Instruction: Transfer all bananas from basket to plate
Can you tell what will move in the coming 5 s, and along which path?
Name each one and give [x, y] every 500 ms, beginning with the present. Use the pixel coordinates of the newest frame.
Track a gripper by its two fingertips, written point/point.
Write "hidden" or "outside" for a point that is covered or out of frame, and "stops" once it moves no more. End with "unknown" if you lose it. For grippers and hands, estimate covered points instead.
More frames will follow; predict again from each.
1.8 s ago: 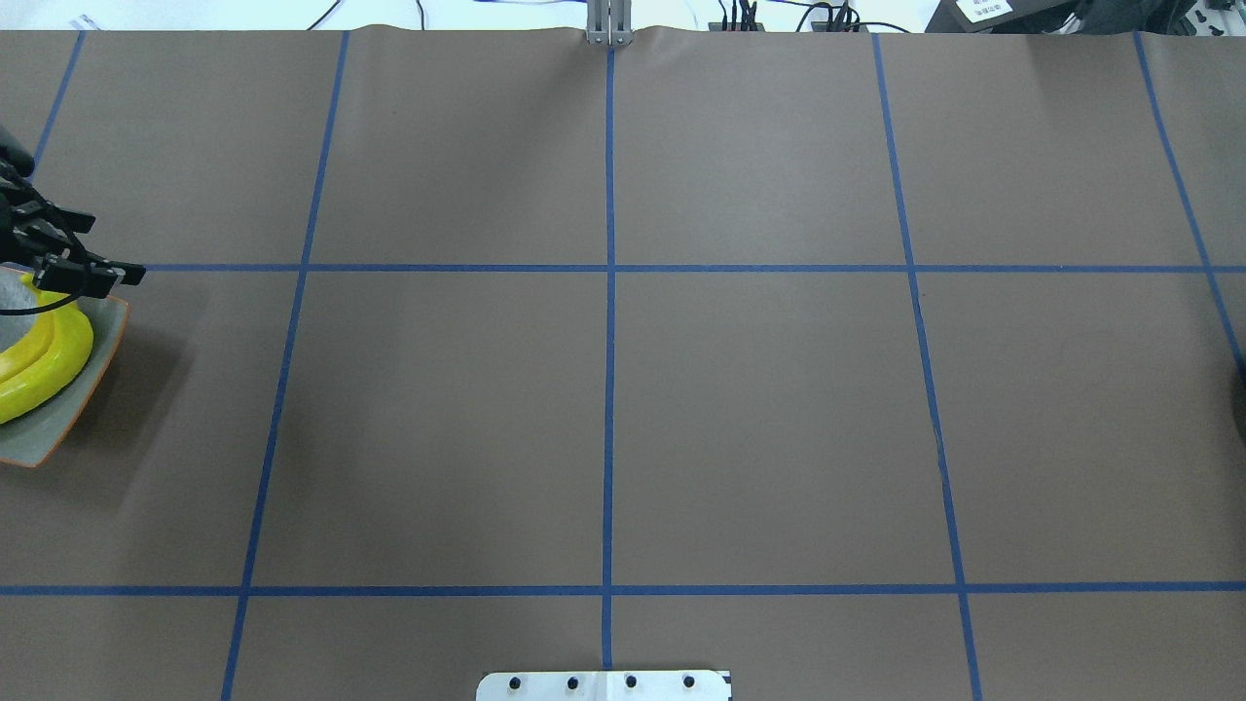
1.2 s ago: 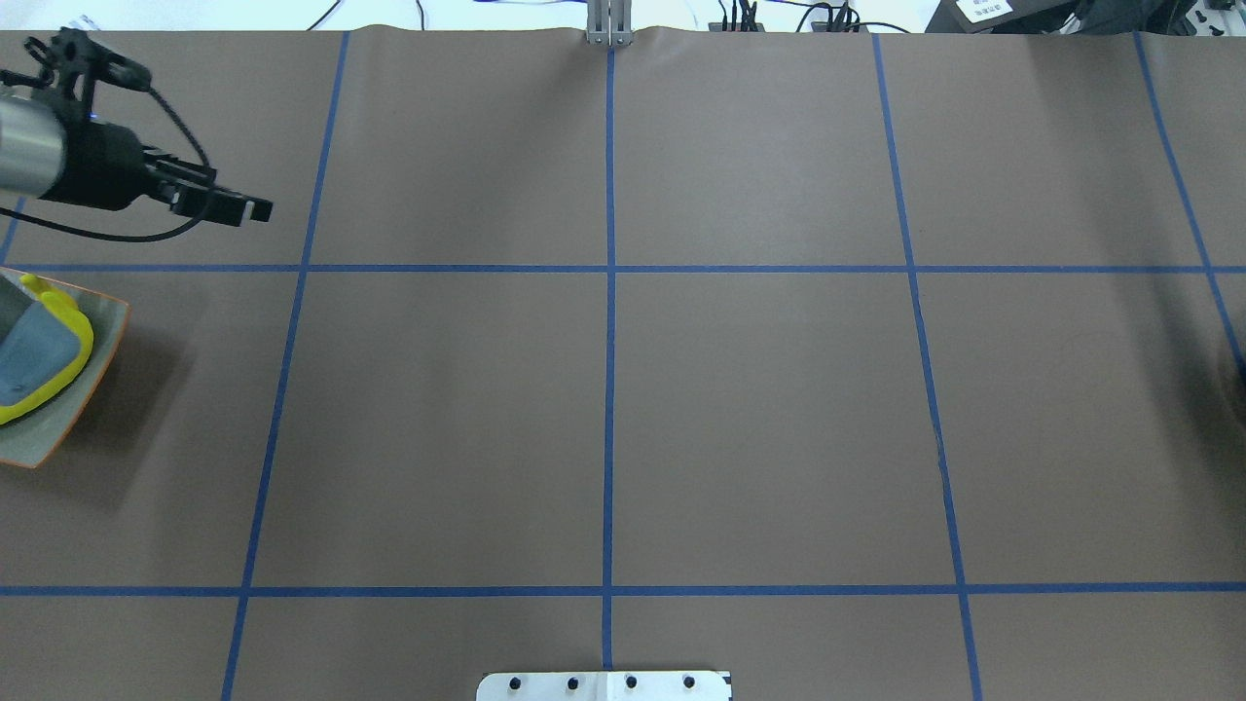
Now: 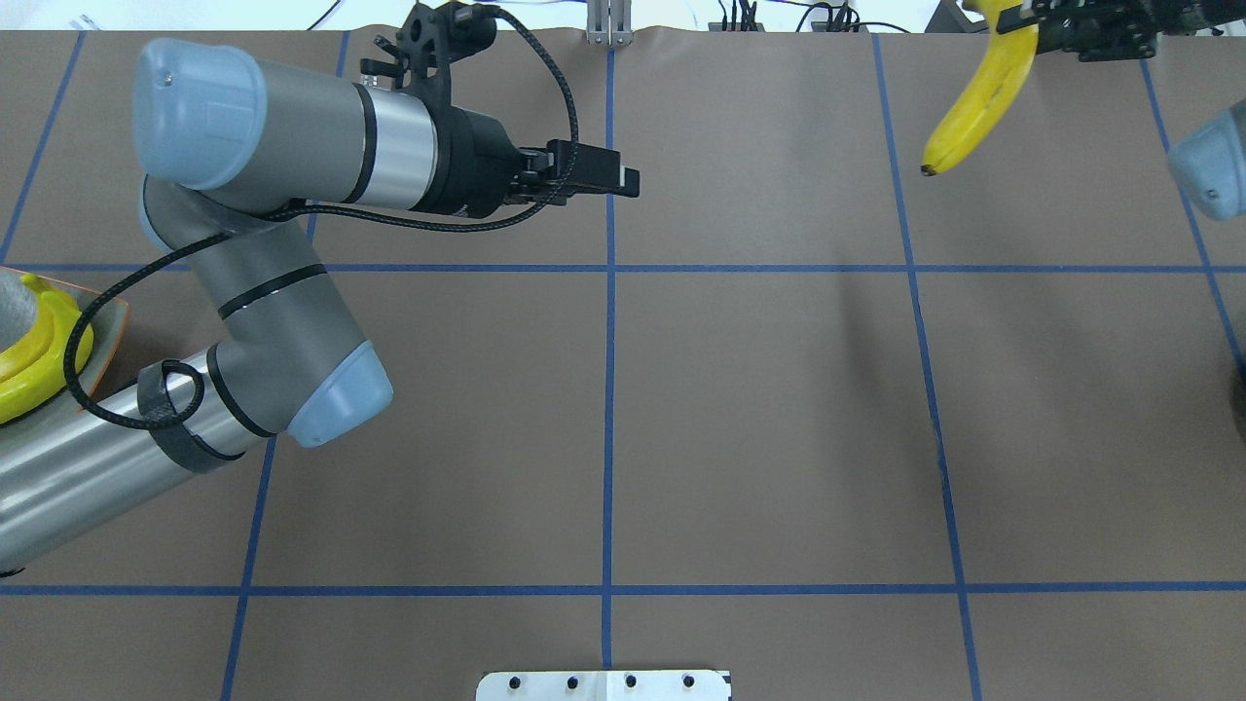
yellow banana: [987, 86] [802, 145] [746, 178] [701, 209] [675, 232] [672, 240] [643, 251] [538, 277] [349, 295] [175, 318] [36, 343]
robot's left gripper: [602, 202]/[672, 193] [633, 228]/[705, 220] [640, 243]/[712, 237] [653, 270]/[726, 268] [676, 276]/[714, 275] [680, 281]/[714, 280] [659, 288]/[692, 288] [530, 322]/[558, 324] [338, 332]/[363, 337] [151, 356]/[179, 371] [9, 392]/[37, 415]
robot's right gripper: [931, 38]/[950, 60] [779, 95]/[797, 117] [709, 140]/[727, 161] [687, 161]/[706, 181] [687, 168]/[707, 188] [687, 148]/[717, 181] [752, 93]/[794, 145] [887, 94]/[950, 123] [1085, 121]/[1156, 124] [1210, 159]/outside [1225, 165]/outside

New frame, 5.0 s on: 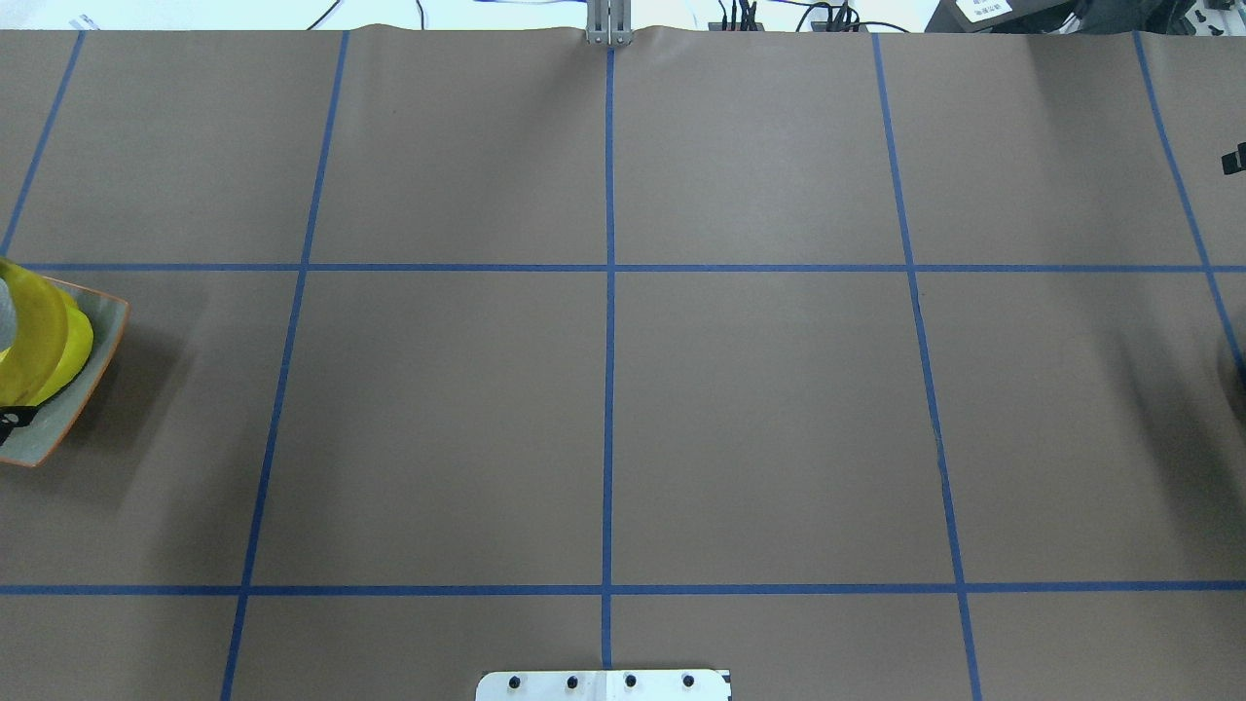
yellow banana: [29, 345] [27, 337] [23, 330] stops
robot's left gripper: [4, 392]/[33, 415] outside outside/[15, 433] [9, 358]/[62, 413] [60, 297]/[111, 349] [89, 275]/[141, 325] [98, 269]/[149, 319] stops
robot's right gripper: [1225, 165]/outside [1224, 163]/outside [1224, 162]/outside [1227, 159]/outside outside outside outside outside outside outside outside

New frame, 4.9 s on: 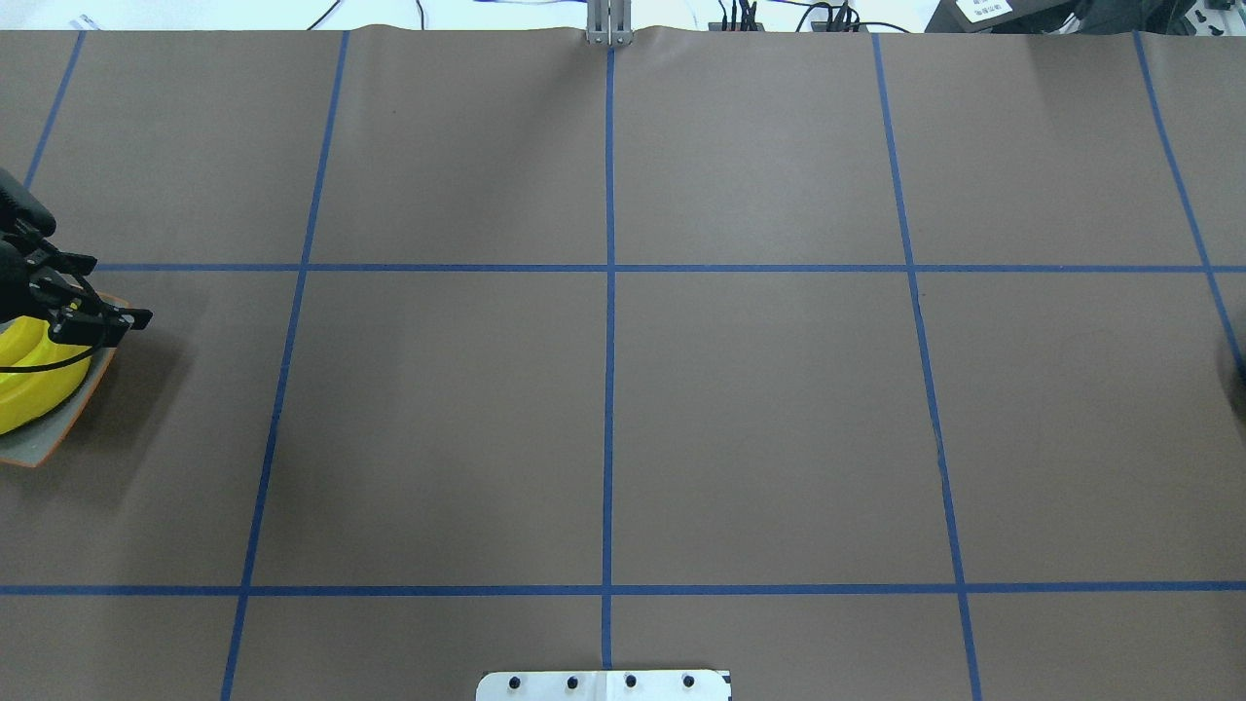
yellow banana: hidden hidden hidden hidden hidden [1173, 56] [1045, 36] [934, 80] [823, 124] [750, 159] [715, 178]
robot's left gripper: [97, 268]/[148, 319] [97, 268]/[148, 319] [98, 269]/[149, 320] [113, 263]/[165, 310] [169, 225]/[226, 261] [336, 187]/[393, 201] [511, 178]/[574, 180] [560, 144]/[628, 110] [616, 137]/[680, 70] [644, 146]/[705, 74] [636, 163]/[694, 96]
robot's right gripper: outside outside outside outside outside [1171, 70]/[1198, 80] [1039, 49]/[1059, 65] [947, 68]/[968, 83] [815, 150]/[838, 158] [740, 204]/[766, 205] [712, 222]/[739, 216]

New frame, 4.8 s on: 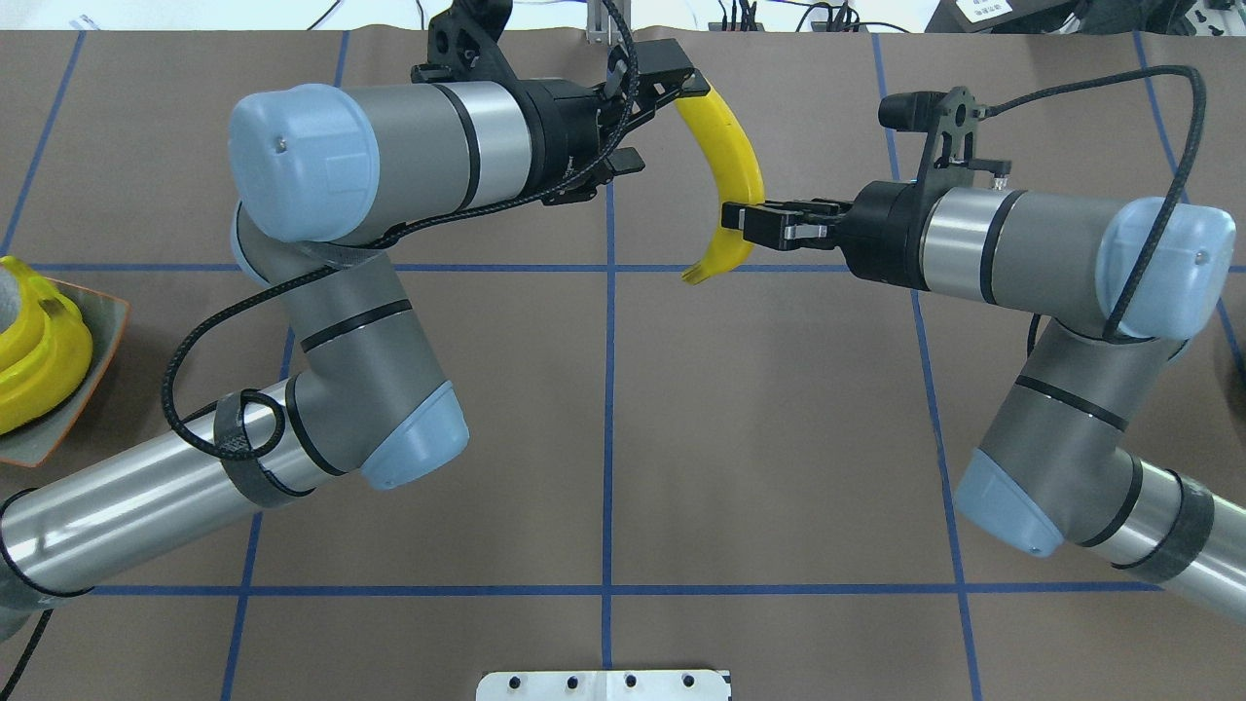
yellow banana: [726, 173] [704, 183] [682, 193] [664, 202] [660, 205] [622, 220] [490, 246] [251, 257] [26, 283] [0, 312] hidden
robot's left gripper: [642, 154]/[702, 85] [638, 174]/[696, 109] [643, 180]/[697, 123] [661, 165]/[687, 138] [659, 164]/[684, 137] [627, 178]/[648, 153] [522, 213]/[544, 197] [293, 231]/[316, 228] [49, 268]/[76, 284] outside/[7, 325] outside/[7, 342]
robot's right gripper: [725, 214]/[751, 212] [695, 229]/[724, 221] [658, 250]/[690, 240] [662, 252]/[698, 241] [674, 272]/[745, 249] [773, 230]/[839, 215] [1004, 120]/[1067, 118] [1209, 131]/outside outside stops

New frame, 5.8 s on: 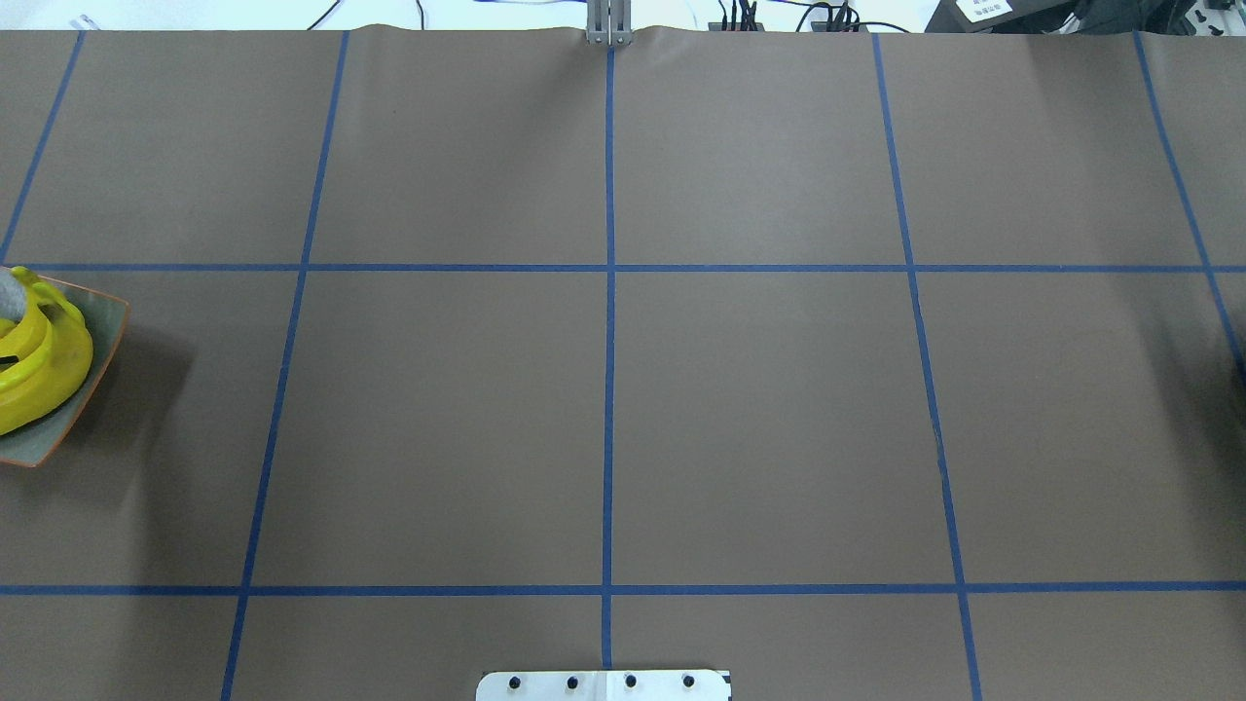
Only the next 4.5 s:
robot's left gripper: outside/[12, 360] [7, 284]/[42, 355] outside/[1, 306] outside outside outside outside outside outside outside

